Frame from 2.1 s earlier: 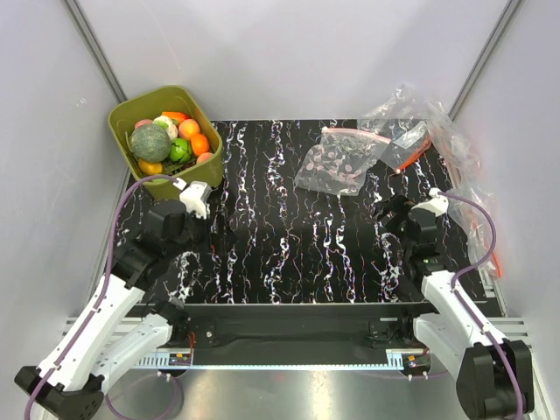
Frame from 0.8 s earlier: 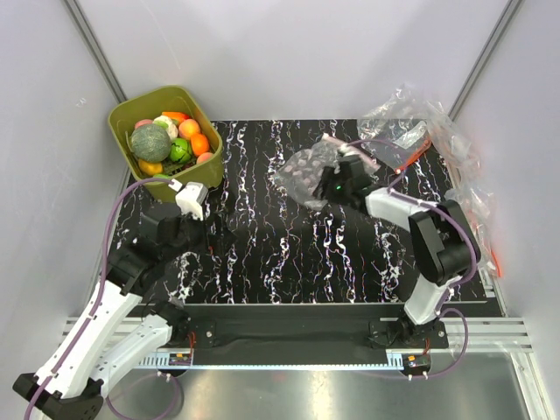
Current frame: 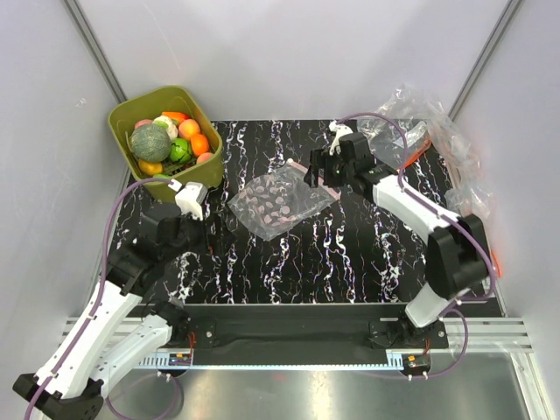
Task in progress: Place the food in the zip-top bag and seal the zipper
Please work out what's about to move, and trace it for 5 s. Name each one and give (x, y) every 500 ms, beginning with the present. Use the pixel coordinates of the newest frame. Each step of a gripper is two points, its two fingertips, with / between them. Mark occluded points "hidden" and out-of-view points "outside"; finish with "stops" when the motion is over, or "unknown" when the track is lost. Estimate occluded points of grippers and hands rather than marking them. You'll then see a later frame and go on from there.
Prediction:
clear zip-top bag with pink dots: (281, 199) (281, 200) (277, 206) (292, 219) (302, 227) (304, 227) (307, 224) (309, 221) (306, 220) (304, 220) (299, 220)
robot's left gripper: (207, 230)/(236, 236) (207, 230)/(236, 236) (209, 231)/(237, 237) (220, 235)/(248, 236) (246, 247)/(273, 246) (265, 254)/(265, 254) (264, 255)/(264, 255) (246, 225)/(272, 223) (272, 196)/(300, 193) (276, 195)/(303, 192) (292, 193)/(294, 193)
robot's right gripper: (306, 180)/(329, 177) (307, 180)/(326, 180) (312, 197)/(312, 197) (322, 208)/(322, 208) (333, 215)/(333, 215) (336, 219)/(336, 219) (342, 209)/(342, 209) (332, 191)/(332, 191) (319, 201)/(319, 201) (309, 217)/(309, 217) (301, 225)/(301, 225)

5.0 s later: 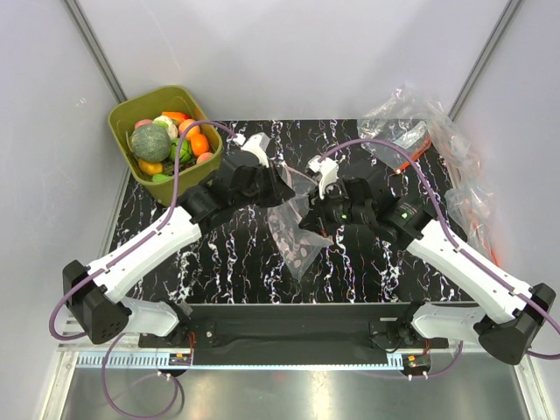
clear zip-top bag with pink dots: (299, 220) (298, 220) (298, 216) (312, 213) (352, 218) (350, 230) (339, 237) (339, 239) (333, 236) (334, 232) (335, 230)
robot's left gripper: (293, 193)/(294, 193) (291, 192)/(291, 192) (290, 191)/(290, 191) (298, 193)/(298, 193) (318, 209)/(325, 209) (306, 229)/(328, 230) (303, 224)/(318, 224) (299, 234)/(299, 234) (283, 231)/(293, 232) (214, 189)/(242, 178) (165, 144)/(190, 125)
robot's right gripper: (300, 225)/(300, 224) (304, 201)/(313, 193) (304, 201)/(321, 192) (338, 189)/(338, 189) (369, 196)/(369, 196) (347, 209)/(347, 209) (329, 214)/(329, 214) (348, 205)/(348, 204) (346, 211)/(346, 211) (345, 207)/(345, 207) (334, 203)/(334, 203)

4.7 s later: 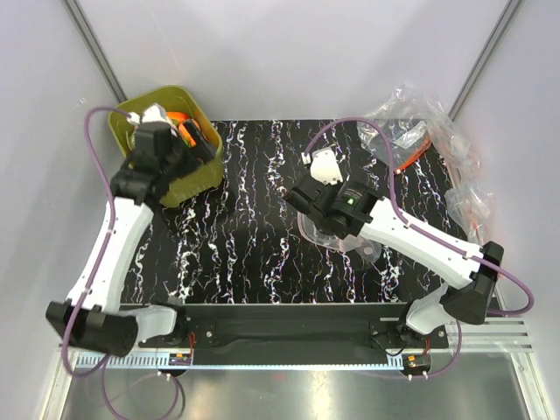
clear zip-top bag with pink dots: (336, 231) (334, 230) (334, 230) (337, 232) (338, 233) (338, 233) (336, 233) (324, 219) (318, 207) (324, 215) (326, 222)
olive green bin: (166, 145) (168, 148) (175, 158) (180, 166) (183, 172) stops
green netted melon: (150, 143) (150, 146) (151, 155) (155, 161) (156, 165) (154, 165) (155, 166) (157, 166) stops
robot's left gripper: (186, 165)/(213, 149) (175, 143)/(198, 127) (199, 199)/(218, 189) (190, 177)/(218, 165) (191, 174)/(216, 161) (188, 178)/(212, 164) (193, 181)/(216, 166) (201, 164)/(228, 152) (166, 126)/(193, 108) (148, 166)/(171, 146) (172, 195)/(195, 177)
robot's right gripper: (339, 204)/(339, 204) (332, 203)/(332, 203) (329, 208)/(329, 208) (332, 211)/(332, 211) (332, 211)/(332, 211) (335, 213)/(335, 213) (330, 214)/(330, 214) (323, 198)/(323, 198) (324, 190)/(324, 190) (335, 199)/(335, 199) (339, 205)/(339, 205)

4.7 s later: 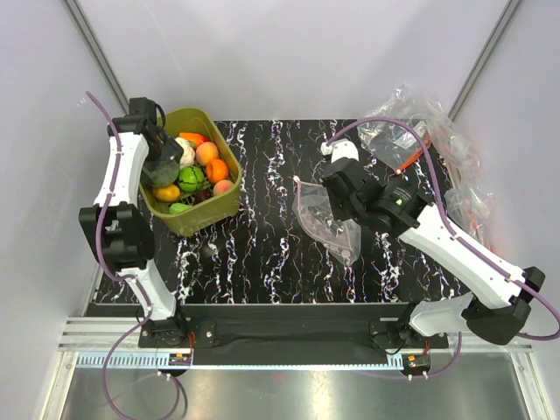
clear zip-top bag with pink dots: (327, 220) (326, 224) (325, 227) (324, 229) (322, 230) stops
green netted melon: (160, 168) (160, 168) (159, 167) (166, 170) (177, 177) (185, 188) stops
robot's left gripper: (154, 182)/(176, 163) (169, 181)/(194, 163) (132, 145)/(158, 128) (139, 159)/(163, 144) (166, 168)/(189, 150) (195, 172)/(220, 157) (168, 155)/(193, 140) (168, 176)/(189, 167) (183, 172)/(183, 172) (170, 161)/(177, 158) (172, 172)/(188, 167)
robot's right gripper: (339, 203)/(339, 203) (337, 207)/(337, 207) (335, 210)/(335, 210) (331, 211)/(331, 211) stops

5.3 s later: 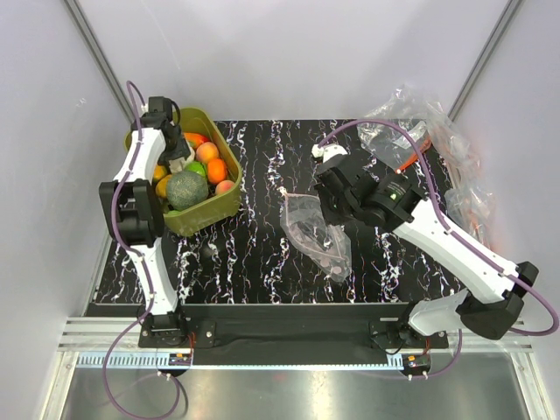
white cauliflower: (179, 157) (180, 157) (178, 148) (174, 138) (176, 137) (182, 145) (179, 148) (172, 158) (170, 162) stops
robot's left gripper: (170, 164)/(184, 159) (180, 165)/(180, 165) (180, 160)/(180, 160) (172, 136)/(172, 136) (174, 130)/(174, 130) (185, 150)/(185, 150) (181, 152)/(195, 146) (181, 153)/(204, 144) (184, 152)/(212, 150) (195, 166)/(216, 164) (211, 168)/(220, 166)

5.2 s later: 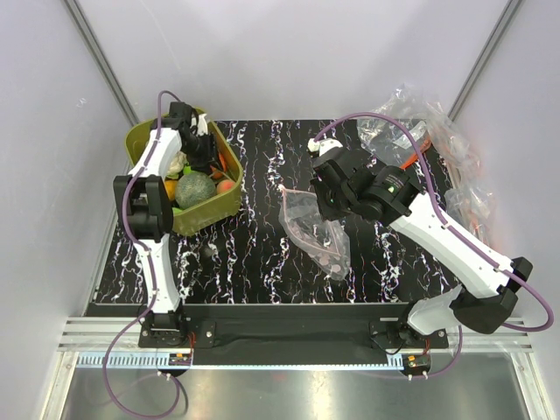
clear zip-top bag with pink dots: (316, 230) (316, 231) (317, 231) (318, 232) (318, 231) (314, 231) (308, 231) (311, 240) (313, 235) (326, 235) (333, 236)
green netted melon: (196, 191) (194, 194) (194, 194) (194, 194) (196, 186) (225, 148) (292, 151) (304, 186) (310, 179) (316, 187) (315, 193)
robot's left gripper: (212, 172)/(222, 169) (206, 162)/(224, 158) (204, 161)/(221, 156) (213, 159)/(214, 159) (204, 137)/(204, 137) (203, 96)/(203, 96) (264, 109)/(264, 109) (306, 126)/(306, 126) (319, 128)/(319, 128) (323, 144)/(323, 144) (323, 161)/(323, 161)
robot's right gripper: (322, 209)/(322, 209) (324, 211)/(324, 211) (325, 211)/(325, 211) (326, 212)/(326, 212) (326, 211)/(326, 211) (322, 210)/(322, 210) (321, 212)/(321, 212) (323, 217)/(323, 217) (327, 211)/(327, 211) (335, 207)/(335, 207) (339, 209)/(339, 209)

